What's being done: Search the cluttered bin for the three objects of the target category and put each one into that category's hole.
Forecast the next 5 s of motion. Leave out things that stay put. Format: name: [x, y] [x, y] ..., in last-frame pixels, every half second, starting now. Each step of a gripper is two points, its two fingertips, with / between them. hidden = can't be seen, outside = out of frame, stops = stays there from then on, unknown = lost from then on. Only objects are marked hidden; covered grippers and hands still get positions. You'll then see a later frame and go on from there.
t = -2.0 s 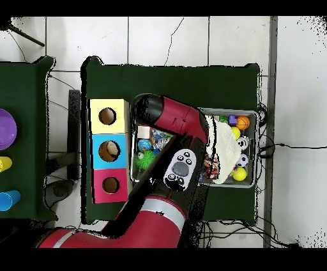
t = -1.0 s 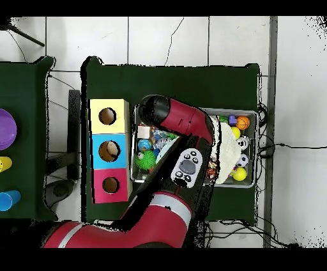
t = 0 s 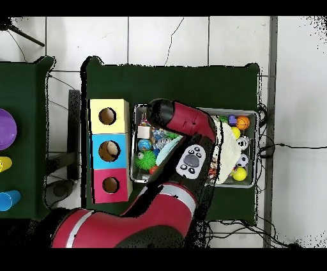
gripper: [179, 114]/[179, 123] [178, 113]/[179, 122] [177, 113]/[178, 122] [178, 115]/[178, 124] [175, 118]/[175, 119] [176, 118]/[176, 119] [172, 117]/[172, 118] [162, 119]/[162, 119] [154, 120]/[154, 120] [156, 120]/[156, 120] [163, 122]/[163, 122]

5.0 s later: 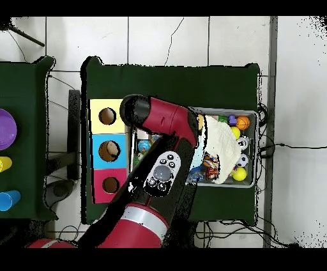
gripper: [163, 122]/[163, 122] [163, 122]/[163, 122] [162, 119]/[162, 119] [164, 118]/[164, 118] [169, 114]/[169, 114] [164, 113]/[164, 113] [154, 112]/[154, 112] [149, 110]/[152, 119] stops

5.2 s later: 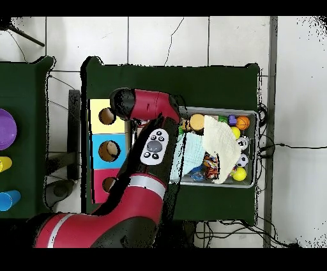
candy snack packet: [146, 117] [146, 117] [146, 117] [146, 117] hidden hidden hidden hidden hidden [142, 109] [140, 106]
gripper: [149, 110]/[152, 119] [149, 110]/[152, 119] [150, 111]/[152, 119] [150, 111]/[153, 120] [153, 113]/[155, 119] [154, 114]/[155, 116] [154, 114]/[155, 116] [154, 115]/[154, 116] [154, 115]/[154, 117] [153, 110]/[153, 112] [151, 109]/[152, 111]

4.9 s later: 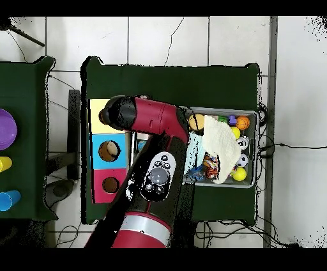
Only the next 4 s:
candy snack packet: [140, 106] [138, 104] [124, 110] [110, 119] [110, 133] [103, 141] [100, 146] [100, 153] [97, 161]
gripper: [152, 109]/[152, 111] [149, 109]/[150, 111] [137, 117]/[138, 120] [124, 125]/[124, 128] [125, 139]/[126, 141] [121, 145]/[121, 148] [113, 148]/[114, 151] [108, 154]/[109, 157] [107, 162]/[108, 165]

